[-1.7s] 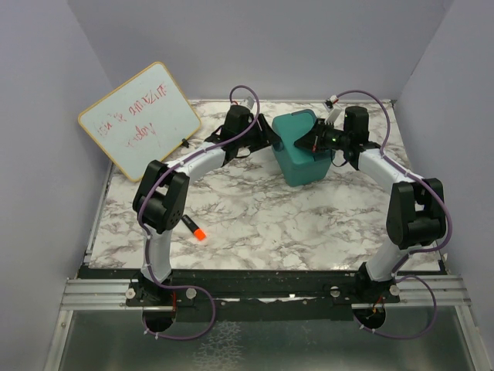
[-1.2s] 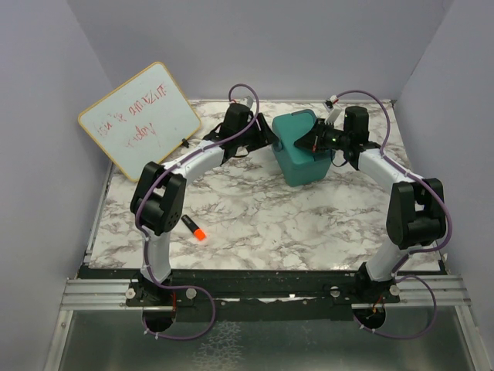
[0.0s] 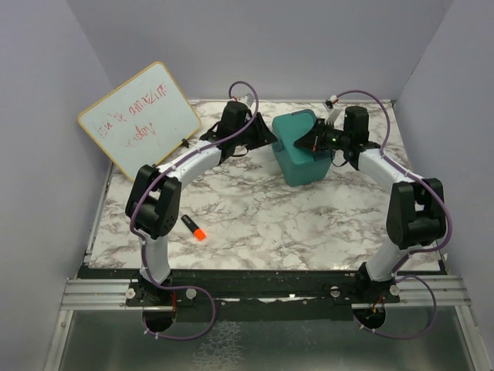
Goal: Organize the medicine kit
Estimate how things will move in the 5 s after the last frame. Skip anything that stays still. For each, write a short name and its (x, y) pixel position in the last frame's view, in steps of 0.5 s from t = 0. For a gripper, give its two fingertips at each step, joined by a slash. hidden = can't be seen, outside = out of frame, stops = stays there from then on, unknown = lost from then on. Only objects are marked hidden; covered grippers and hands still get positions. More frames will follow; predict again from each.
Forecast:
robot's left gripper: (269, 141)/(276, 139) (272, 145)/(276, 144) (273, 147)/(276, 145) (272, 149)/(276, 148) (273, 151)/(277, 150) (272, 153)/(277, 151) (255, 139)/(270, 138) (225, 135)/(252, 139) (214, 156)/(240, 161) (212, 160)/(238, 164) (212, 160)/(237, 164)
robot's right gripper: (295, 144)/(295, 144) (295, 144)/(295, 144) (295, 144)/(295, 144) (295, 144)/(295, 144) (295, 144)/(295, 144) (295, 144)/(295, 144) (297, 144)/(302, 144) (312, 145)/(334, 146) (323, 166)/(346, 166) stops

